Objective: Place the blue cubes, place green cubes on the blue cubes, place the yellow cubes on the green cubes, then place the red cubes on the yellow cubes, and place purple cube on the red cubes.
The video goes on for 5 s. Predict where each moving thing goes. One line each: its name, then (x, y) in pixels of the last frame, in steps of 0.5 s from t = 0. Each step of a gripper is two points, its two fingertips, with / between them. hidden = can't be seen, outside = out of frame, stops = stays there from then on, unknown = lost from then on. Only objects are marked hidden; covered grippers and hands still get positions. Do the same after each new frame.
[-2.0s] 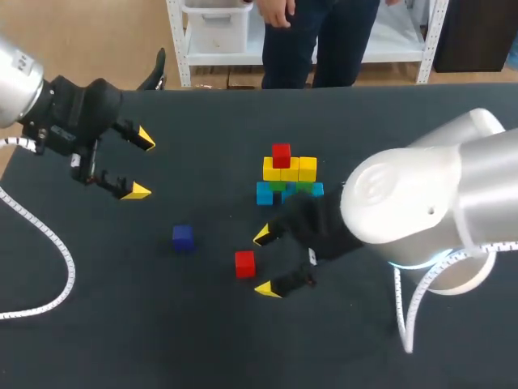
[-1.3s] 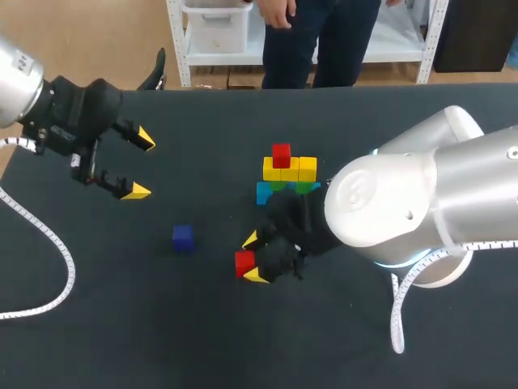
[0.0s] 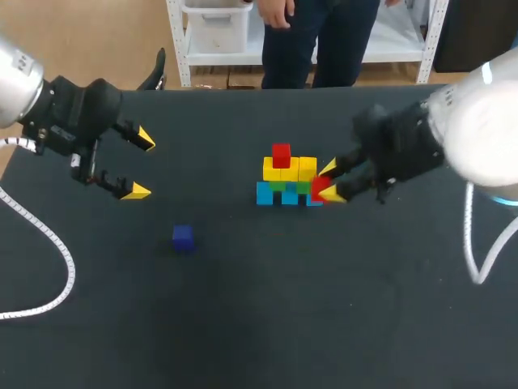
red cube: (321, 189) (332, 158) (317, 148) (304, 148) (300, 150) (299, 152) stops
robot's right gripper: (323, 194)/(323, 179) (338, 161)/(337, 147) (318, 151)/(318, 138) (307, 151)/(306, 138) (304, 153)/(303, 140) (303, 155)/(302, 142) (304, 156)/(303, 143) (304, 156)/(303, 143) (302, 157)/(302, 144) (303, 158)/(302, 145) (303, 162)/(301, 140)

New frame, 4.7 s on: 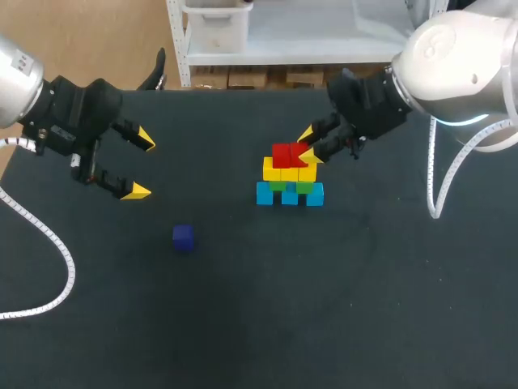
robot's right gripper: (303, 158)/(302, 145) (303, 167)/(302, 135) (318, 161)/(318, 123) (320, 153)/(320, 141) (318, 152)/(318, 152) (314, 150)/(314, 150) (313, 150)/(313, 150) (318, 147)/(318, 147) (342, 161)/(344, 142) (355, 180)/(360, 141) (374, 185)/(379, 147)

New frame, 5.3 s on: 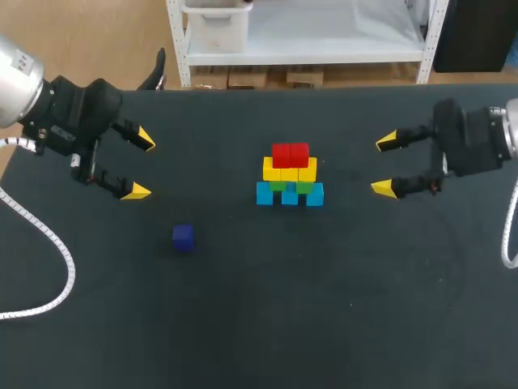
purple cube: (184, 238) (184, 238) (184, 238) (184, 238) (184, 238) (185, 236) (192, 216) (212, 179) (244, 149) (273, 144) (288, 141)
robot's left gripper: (150, 147)/(146, 191) (163, 175)/(157, 220) (175, 204)/(172, 247) (177, 206)/(175, 247) (179, 212)/(178, 253) (182, 229)/(181, 245) (187, 211)/(187, 226) (205, 152)/(204, 166) (241, 137)/(240, 151) (272, 133)/(272, 146) (291, 131)/(292, 144)

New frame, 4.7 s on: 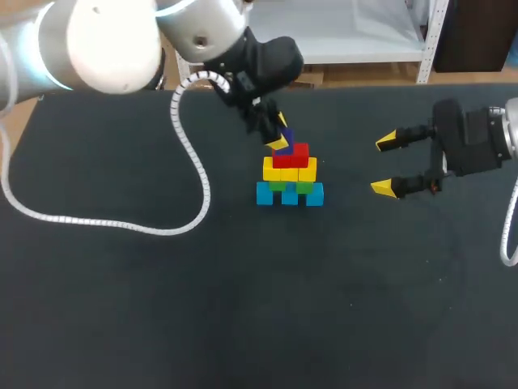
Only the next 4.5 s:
robot's left gripper: (281, 131)/(281, 144) (292, 130)/(293, 143) (291, 130)/(292, 143) (289, 132)/(290, 144) (289, 132)/(290, 144) (290, 132)/(291, 144) (290, 131)/(291, 144) (289, 132)/(290, 144) (289, 131)/(290, 146) (289, 111)/(293, 146)

